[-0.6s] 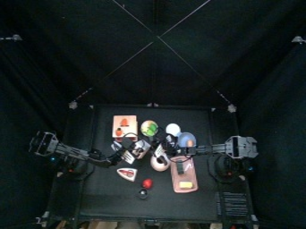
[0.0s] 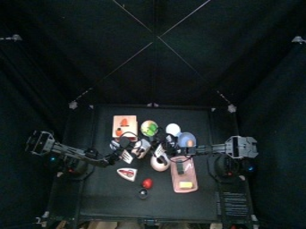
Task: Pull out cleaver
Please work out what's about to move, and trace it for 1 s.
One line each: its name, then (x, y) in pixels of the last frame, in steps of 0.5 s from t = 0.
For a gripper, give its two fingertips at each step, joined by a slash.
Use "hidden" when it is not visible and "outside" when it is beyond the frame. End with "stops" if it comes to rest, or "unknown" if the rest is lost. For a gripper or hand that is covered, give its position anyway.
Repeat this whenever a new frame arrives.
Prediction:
cleaver with black handle: (136, 145) (131, 146) (125, 146)
robot's left gripper: (132, 144)/(136, 148) (127, 144)/(131, 148) (123, 144)/(126, 149)

